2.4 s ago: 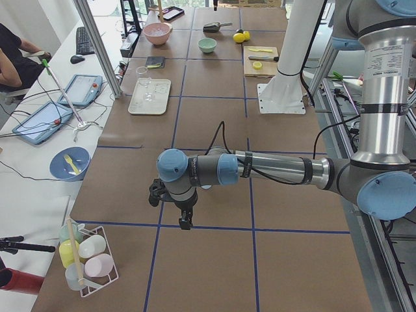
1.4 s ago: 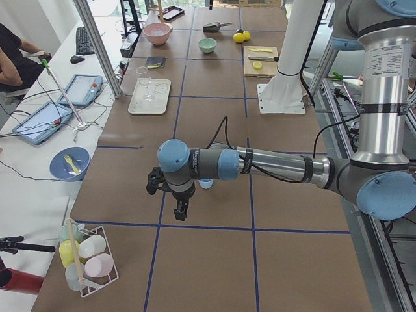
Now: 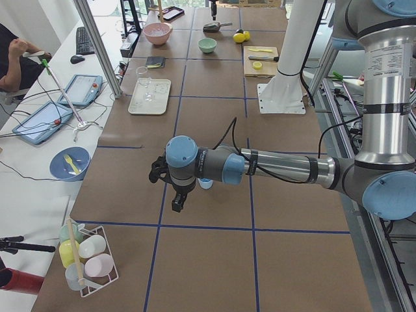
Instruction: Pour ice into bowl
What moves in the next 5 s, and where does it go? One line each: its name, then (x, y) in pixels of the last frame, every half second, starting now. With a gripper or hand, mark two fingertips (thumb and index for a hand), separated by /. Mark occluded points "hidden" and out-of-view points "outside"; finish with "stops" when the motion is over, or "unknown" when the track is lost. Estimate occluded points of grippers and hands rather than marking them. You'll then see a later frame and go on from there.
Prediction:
green bowl: (207, 45) (207, 45) (207, 45) (207, 45) (207, 45) (208, 52) (208, 66) (207, 90) (206, 99) (205, 102) (204, 104)
hand on the left: (25, 44)/(29, 47) (33, 47)/(37, 51) (41, 51)/(46, 56) (46, 53)/(50, 58) (46, 53)/(50, 58) (45, 53)/(50, 58) (44, 53)/(49, 58) stops
hand on the right: (19, 40)/(25, 44) (31, 50)/(36, 54) (43, 61)/(47, 65) (50, 67)/(54, 70) (52, 66)/(56, 69) (52, 64)/(56, 67) stops
robot's left gripper: (181, 207)/(190, 186) (182, 207)/(191, 186) (183, 207)/(192, 185) (184, 206)/(192, 185) (184, 206)/(193, 184) (184, 204)/(193, 183) (184, 203)/(193, 182) (182, 201)/(191, 180) stops
robot's right gripper: (215, 24)/(213, 20) (210, 37)/(210, 32) (207, 46)/(207, 41) (207, 49)/(208, 45) (208, 46)/(208, 46) (208, 47)/(208, 47) (211, 68)/(211, 67) (212, 93)/(212, 92) (211, 100)/(211, 99) (208, 104)/(209, 103) (206, 105)/(211, 101)

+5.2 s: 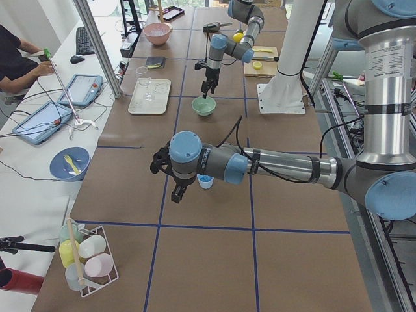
robot's left gripper: (179, 197)/(190, 177) (185, 184)/(193, 164) (203, 182)/(209, 163) (212, 184)/(216, 166) (214, 183)/(216, 165) (216, 180)/(216, 163) (218, 181)/(217, 164) (217, 182)/(217, 166) (215, 185)/(214, 169) (213, 186)/(213, 170) (213, 189)/(213, 174)
robot's right gripper: (205, 100)/(212, 96) (202, 74)/(208, 70) (203, 58)/(207, 54) (203, 56)/(207, 51) stops

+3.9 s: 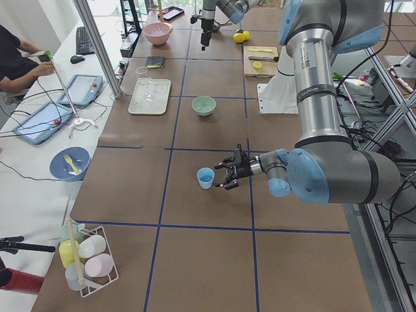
light blue cup: (205, 178) (205, 178) (205, 178) (205, 178) (205, 178) (205, 178) (204, 177) (203, 176) (201, 172) (201, 144) (201, 123)
robot's left gripper: (215, 185)/(214, 169) (213, 186)/(213, 170) (213, 189)/(213, 173) (212, 190)/(212, 174) (209, 188)/(208, 173) (204, 187)/(203, 171) (202, 189)/(201, 174) (200, 189)/(199, 176) (197, 182)/(197, 171) (195, 154)/(197, 144) (194, 126)/(198, 119)

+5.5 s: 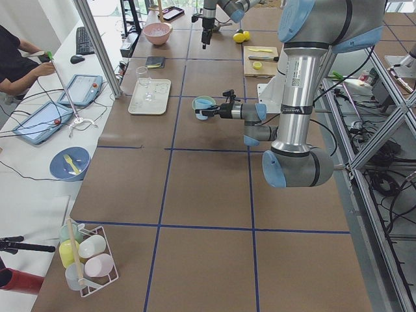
light blue cup: (203, 109) (202, 103) (201, 106) (201, 106) (201, 105) (201, 104) (201, 102) (202, 111) (202, 128) (202, 145) (200, 160)
robot's left gripper: (196, 111)/(200, 109) (196, 103)/(201, 104) (196, 103)/(201, 109) (193, 100)/(198, 110) (195, 101)/(200, 111) (196, 101)/(201, 111) (195, 98)/(201, 108) (194, 103)/(201, 109) (196, 125)/(203, 124) (199, 153)/(202, 145) (196, 169)/(197, 159)

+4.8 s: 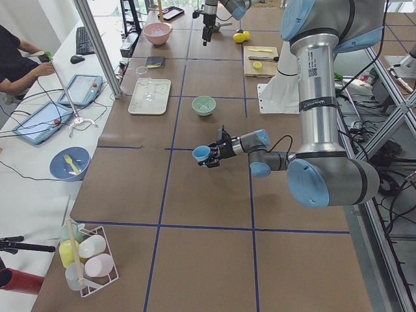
light blue cup: (202, 155) (199, 167) (198, 170) (199, 173) (199, 174) (200, 175) stops
robot's left gripper: (199, 163)/(200, 154) (194, 176)/(194, 165) (194, 181)/(194, 170) (194, 182)/(194, 172) (194, 183)/(195, 172) (195, 184)/(195, 173) (197, 186)/(197, 171) (202, 187)/(203, 171) (212, 190)/(215, 175) (221, 182)/(225, 168) (222, 185)/(230, 171)
robot's right gripper: (205, 50)/(209, 46) (205, 49)/(209, 46) (205, 49)/(209, 46) (205, 49)/(209, 46) (205, 49)/(209, 45) (205, 49)/(209, 45) (205, 49)/(209, 45) (205, 49)/(209, 45) (205, 49)/(209, 45) (205, 49)/(209, 45) (211, 60)/(215, 57)

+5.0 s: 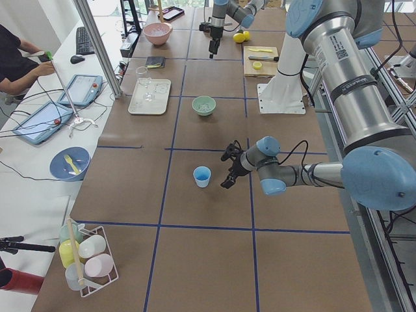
green bowl: (203, 105) (203, 105) (203, 105) (203, 105) (203, 105) (200, 103) (197, 89) (197, 69) (203, 52) (207, 44) (211, 42)
robot's left gripper: (222, 186)/(229, 172) (217, 191)/(228, 178) (210, 203)/(220, 187) (209, 206)/(218, 190) (205, 205)/(214, 188) (203, 207)/(213, 190) (198, 208)/(208, 190) (195, 207)/(204, 188) (193, 204)/(202, 185) (189, 199)/(197, 180) (187, 197)/(196, 178)
robot's right gripper: (212, 63)/(215, 59) (212, 84)/(217, 80) (207, 97)/(212, 92) (203, 104)/(209, 98) (203, 107)/(207, 104) (204, 107)/(206, 105) (203, 91)/(204, 90) (200, 70)/(201, 70) (205, 51)/(205, 51) (212, 44)/(212, 43) (213, 43)/(213, 43)

